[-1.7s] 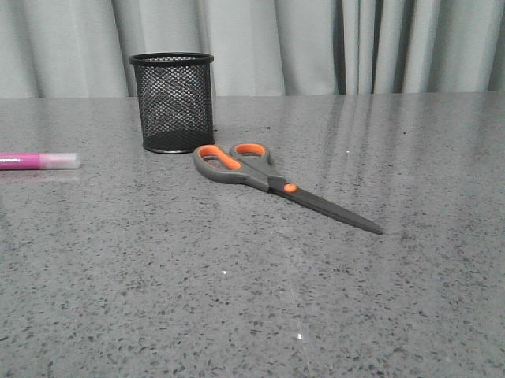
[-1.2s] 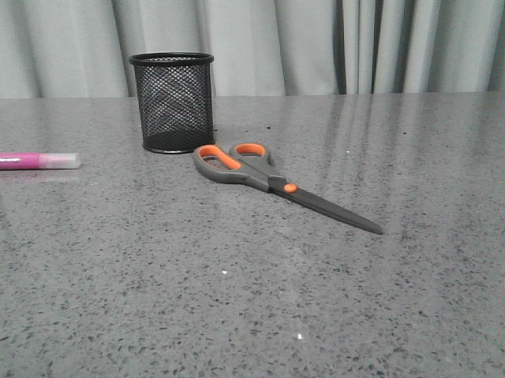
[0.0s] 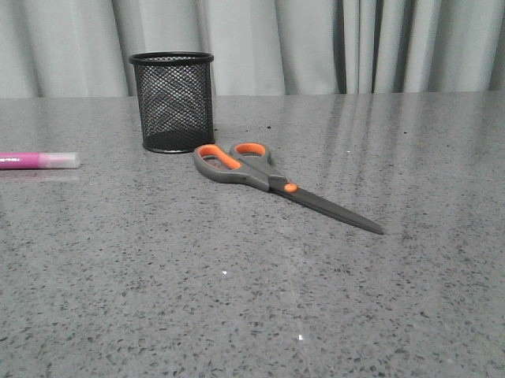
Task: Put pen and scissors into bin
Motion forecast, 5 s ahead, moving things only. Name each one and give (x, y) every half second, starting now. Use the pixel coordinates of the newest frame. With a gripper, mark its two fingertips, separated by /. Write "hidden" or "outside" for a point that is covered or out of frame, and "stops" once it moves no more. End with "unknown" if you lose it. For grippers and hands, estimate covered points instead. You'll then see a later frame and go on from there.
pink pen: (25, 161) (25, 161) (25, 161) (25, 161) (26, 159) (29, 152) (32, 145) hidden (189, 28) (184, 53) (178, 87)
robot's left gripper: outside outside outside outside outside (9, 139)/(4, 157) (17, 153)/(15, 159) outside outside (189, 23)/(196, 22) outside

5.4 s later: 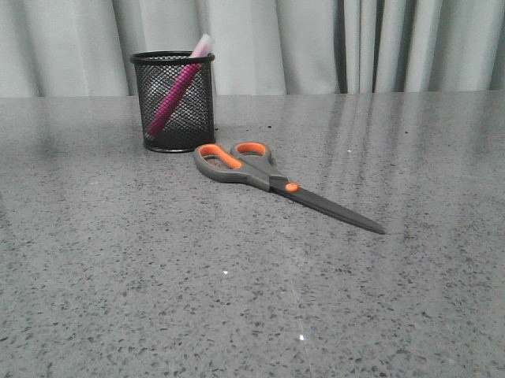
grey and orange scissors: (273, 182) (273, 182) (273, 182) (273, 182) (273, 182) (271, 171) (264, 129) hidden (175, 6) (166, 28) (159, 44)
robot's right gripper: outside outside (307, 36)/(348, 37) (267, 143)/(305, 135) (250, 166)/(285, 151) (251, 181)/(272, 170) (245, 69)/(262, 65) outside outside (149, 19)/(166, 17) (150, 34)/(167, 31)

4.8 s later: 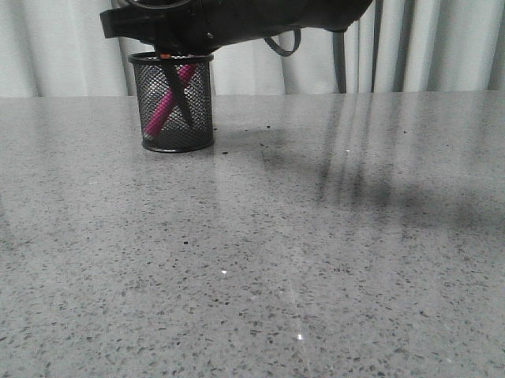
grey and orange scissors: (159, 43) (159, 48) (156, 58) stops
robot's right gripper: (150, 32)/(167, 30) (147, 35)/(169, 32) (142, 35)/(174, 30) outside outside outside stops

